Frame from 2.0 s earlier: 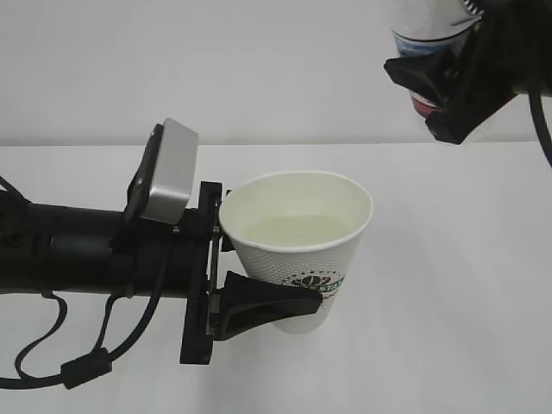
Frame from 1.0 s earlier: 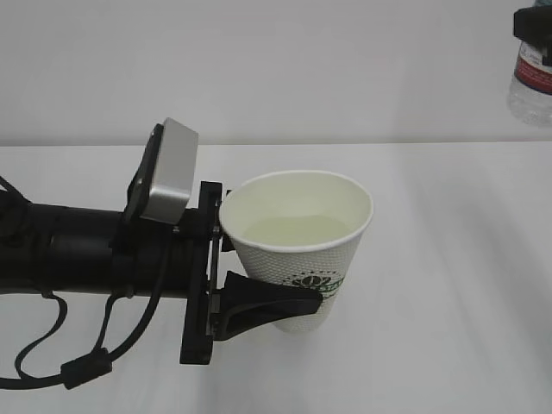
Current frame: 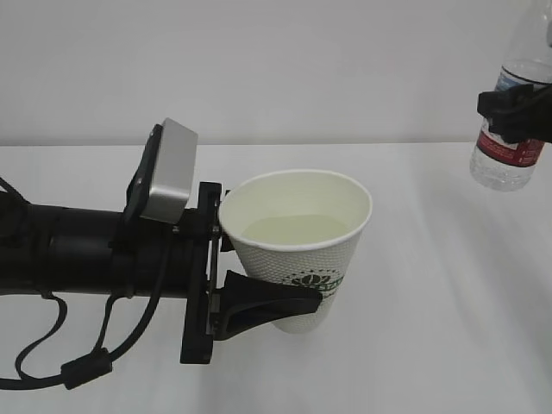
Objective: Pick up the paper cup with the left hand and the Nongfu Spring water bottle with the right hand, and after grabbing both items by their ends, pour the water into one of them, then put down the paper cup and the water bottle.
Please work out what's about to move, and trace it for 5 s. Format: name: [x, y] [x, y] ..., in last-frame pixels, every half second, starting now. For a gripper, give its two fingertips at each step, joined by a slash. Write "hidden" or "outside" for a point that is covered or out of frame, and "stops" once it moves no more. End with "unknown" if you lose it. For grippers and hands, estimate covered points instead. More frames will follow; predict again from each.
white paper cup: [295, 244] [294, 240] [293, 236] [290, 222] [283, 200] [263, 166] [220, 127] [167, 108] [117, 100] [87, 102] [62, 108]
clear water bottle with red label: [520, 99] [527, 115] [533, 131] [535, 137] stops
robot's left gripper: [312, 242]/[321, 295] [311, 241]/[320, 294] [309, 233]/[320, 283] [307, 225]/[320, 273] [295, 200]/[314, 238] [280, 168]/[304, 201] [230, 130]/[258, 153] [179, 112]/[208, 130] [126, 103]/[156, 118] [80, 102]/[113, 111] [56, 110]/[90, 115]
robot's right gripper: [487, 104]/[526, 98] [505, 131]/[546, 127] [508, 133]/[549, 128] stops

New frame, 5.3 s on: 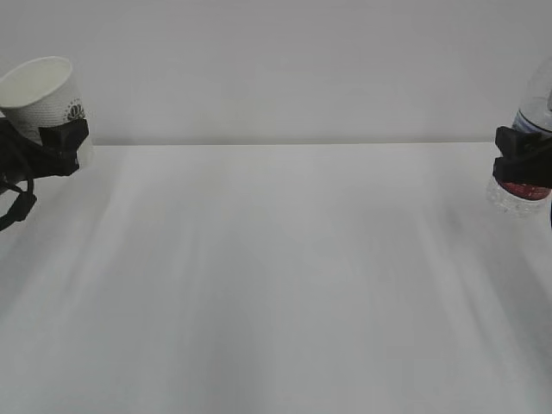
white paper cup: [47, 111] [12, 123] [15, 157] [21, 173] [21, 174] [21, 176] [24, 178] stops
robot's left gripper: [50, 117]/[85, 122] [11, 127]/[47, 129] [16, 162]/[50, 163] [21, 177]/[54, 177] [18, 180]/[51, 179] [20, 183]/[52, 181] [15, 185]/[59, 183] [11, 201]/[57, 198] outside/[36, 197] outside/[17, 173] outside/[7, 157]

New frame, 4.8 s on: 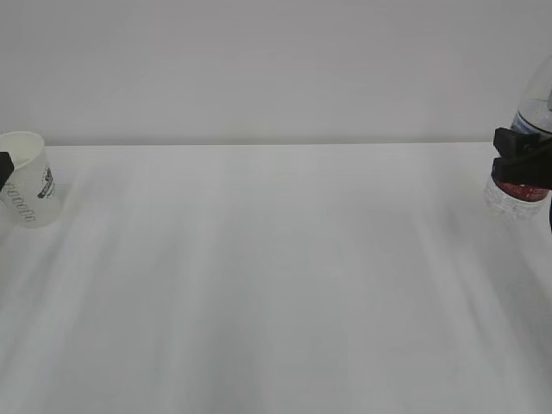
clear water bottle with red label: [533, 141] [526, 148] [512, 143] [499, 144] stops
robot's left gripper: outside/[7, 157] outside/[5, 157] outside/[5, 156] outside/[4, 156] outside/[4, 156] outside/[6, 157] outside/[6, 157] outside/[6, 157] outside/[6, 157] outside outside
robot's right gripper: [504, 138]/[545, 132] [493, 158]/[532, 153] [478, 155]/[515, 151] [467, 157]/[502, 153] [465, 158]/[501, 154] [461, 159]/[506, 154] [471, 144]/[518, 139] [483, 149]/[534, 145] [501, 140]/outside [532, 95]/outside outside

